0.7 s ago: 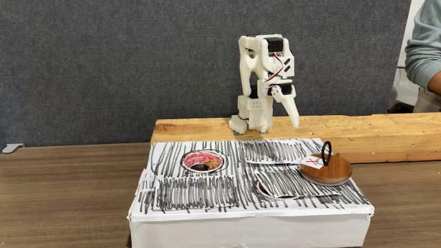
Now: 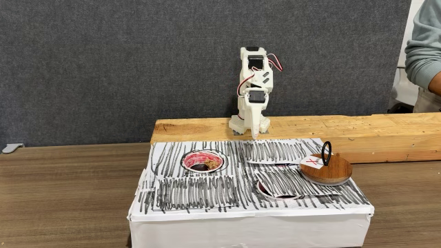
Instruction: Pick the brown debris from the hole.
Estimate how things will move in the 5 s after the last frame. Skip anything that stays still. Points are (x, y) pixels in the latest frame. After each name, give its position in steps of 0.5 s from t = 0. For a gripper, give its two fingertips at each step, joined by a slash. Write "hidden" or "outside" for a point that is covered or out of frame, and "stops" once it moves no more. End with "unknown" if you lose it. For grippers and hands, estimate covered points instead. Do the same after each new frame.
brown debris: (212, 166) (212, 166) (212, 166) (212, 166) (212, 166) (212, 166) (212, 166) (212, 166) (213, 166) (212, 162) (207, 147)
white robot gripper: (255, 140)/(254, 134) (219, 136)/(226, 134) (200, 140)/(213, 137) (207, 151)/(220, 145) (209, 160)/(221, 152) (208, 168)/(218, 159) (207, 171)/(217, 163) (207, 172)/(217, 164) (207, 174)/(216, 167) (209, 167)/(214, 163) (204, 152)/(210, 148)

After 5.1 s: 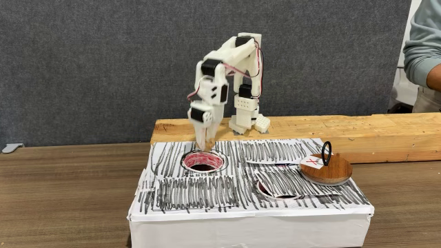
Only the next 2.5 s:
brown debris: (206, 145) (237, 132) (268, 120) (273, 122) (258, 164) (237, 174)
white robot gripper: (203, 149)/(209, 145) (237, 136)/(238, 132) (272, 123)/(268, 120) (279, 124)/(274, 122) (270, 133)/(263, 130) (280, 130)/(263, 130)

